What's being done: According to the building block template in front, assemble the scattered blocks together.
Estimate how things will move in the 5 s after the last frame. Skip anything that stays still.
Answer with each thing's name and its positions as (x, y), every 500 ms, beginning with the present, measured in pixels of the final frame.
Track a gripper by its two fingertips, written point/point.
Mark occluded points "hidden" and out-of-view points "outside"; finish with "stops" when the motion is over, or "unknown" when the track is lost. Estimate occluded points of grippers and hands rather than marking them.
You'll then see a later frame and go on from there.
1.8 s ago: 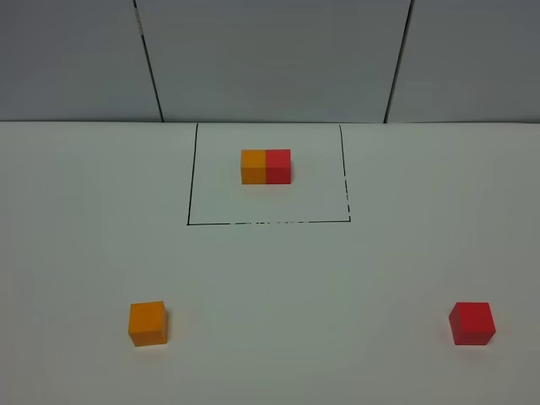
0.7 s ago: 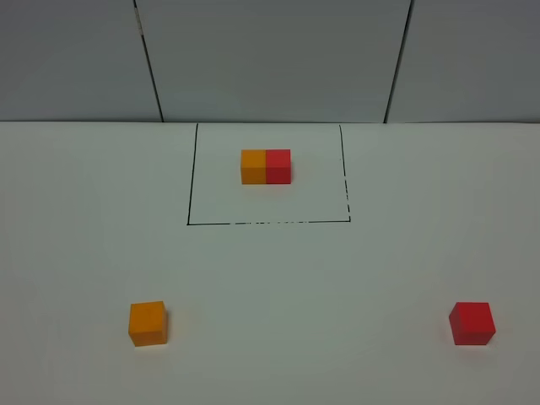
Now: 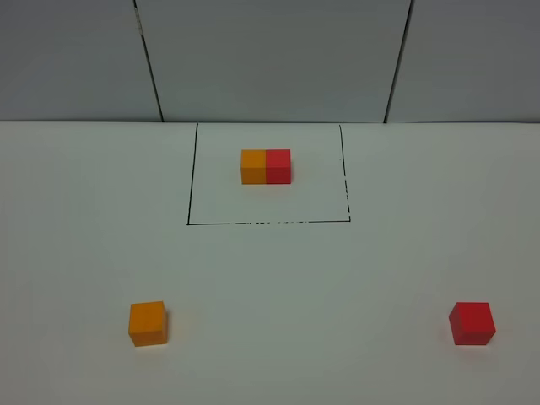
left gripper: outside outside outside (40, 327)/(0, 336) (84, 315)/(28, 324) (136, 312)/(66, 320) (149, 316)/(81, 324) (161, 322)/(95, 328) (168, 329)/(105, 335) (166, 333)/(113, 338) (161, 338)/(120, 340)

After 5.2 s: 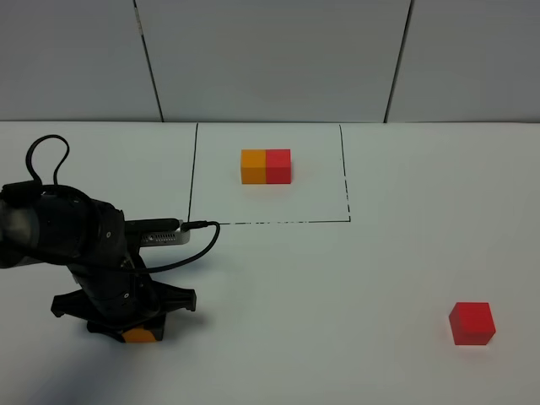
orange block: (140, 322) (130, 311) (165, 296) (204, 282) (225, 279) (237, 278) (244, 278) (252, 278) stops
left gripper: (159, 339)/(123, 341) (144, 331)/(115, 316) (169, 318)/(158, 293) (204, 304)/(203, 275) (223, 302)/(225, 272) (235, 301)/(238, 271) (242, 301)/(245, 271) (250, 302)/(252, 272) (251, 301)/(253, 270) (248, 304)/(251, 266) (235, 294)/(240, 243)

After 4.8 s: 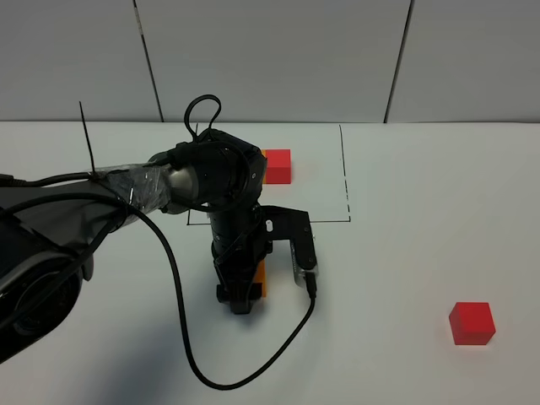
left gripper: (246, 311)/(251, 258) (212, 259)/(218, 211) (178, 206)/(185, 164) (124, 157)/(129, 120) (12, 129)/(4, 97) outside outside outside outside outside outside

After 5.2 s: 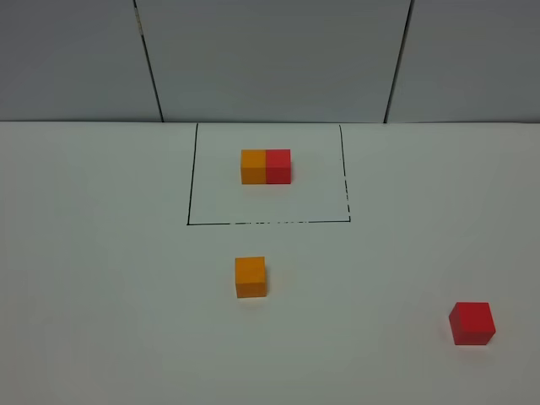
right gripper: outside outside outside outside (475, 302)/(534, 292) (439, 320)/(529, 308) (442, 322)/(532, 308) (443, 322)/(532, 310) (437, 326)/(524, 315) (433, 333)/(517, 320) (430, 340)/(512, 326)

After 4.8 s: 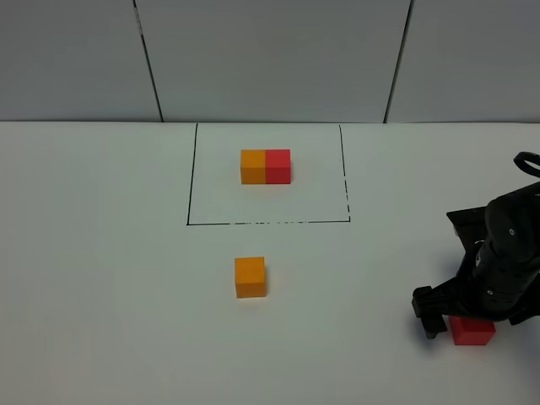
red block: (472, 323) (472, 323) (472, 323) (471, 323) (470, 323) (458, 318) (432, 305) (407, 294) (397, 291) (381, 289) (359, 299)
right gripper: (431, 337)/(513, 323) (430, 344)/(510, 329) (428, 349)/(507, 334) (433, 350)/(502, 336) (446, 346)/(495, 335) (444, 339)/(477, 326) (423, 328)/(444, 306) (402, 317)/(411, 286) (394, 315)/(401, 283) (380, 313)/(385, 281) (356, 323)/(359, 291)

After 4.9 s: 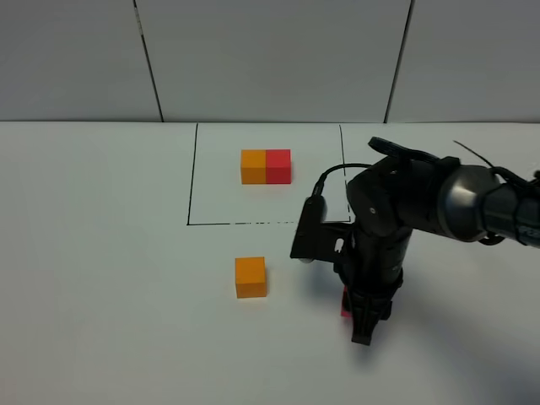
red block: (359, 299) hidden hidden hidden (339, 299) (336, 293) (336, 281) (328, 273) (323, 276) (312, 275) (304, 275)
right gripper: (358, 323)/(361, 291) (352, 321)/(354, 289) (346, 319)/(346, 287) (342, 320)/(341, 288) (341, 322)/(339, 290) (340, 316)/(336, 285) (339, 304)/(335, 273) (331, 296)/(328, 265) (325, 298)/(323, 267) (313, 297)/(312, 266) (304, 297)/(304, 266)

